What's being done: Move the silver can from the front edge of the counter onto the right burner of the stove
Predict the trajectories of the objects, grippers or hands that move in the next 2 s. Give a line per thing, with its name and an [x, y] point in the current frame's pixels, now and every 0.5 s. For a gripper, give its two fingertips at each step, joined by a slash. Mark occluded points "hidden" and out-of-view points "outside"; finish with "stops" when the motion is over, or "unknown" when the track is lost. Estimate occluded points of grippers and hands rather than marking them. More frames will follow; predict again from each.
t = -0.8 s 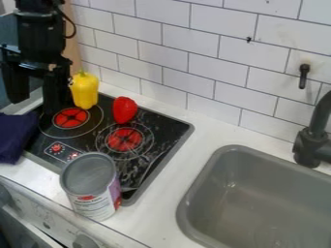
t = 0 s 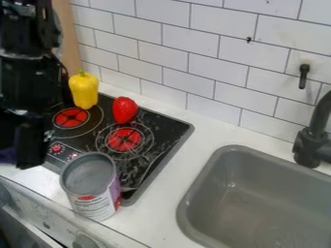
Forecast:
silver can with label: [92, 187] [92, 187] [92, 187] [109, 163] [129, 137]
black robot gripper: [0, 148]/[30, 166] [28, 186]/[55, 207] [47, 207]/[75, 229] [70, 175]/[98, 191] [96, 148]/[125, 158]

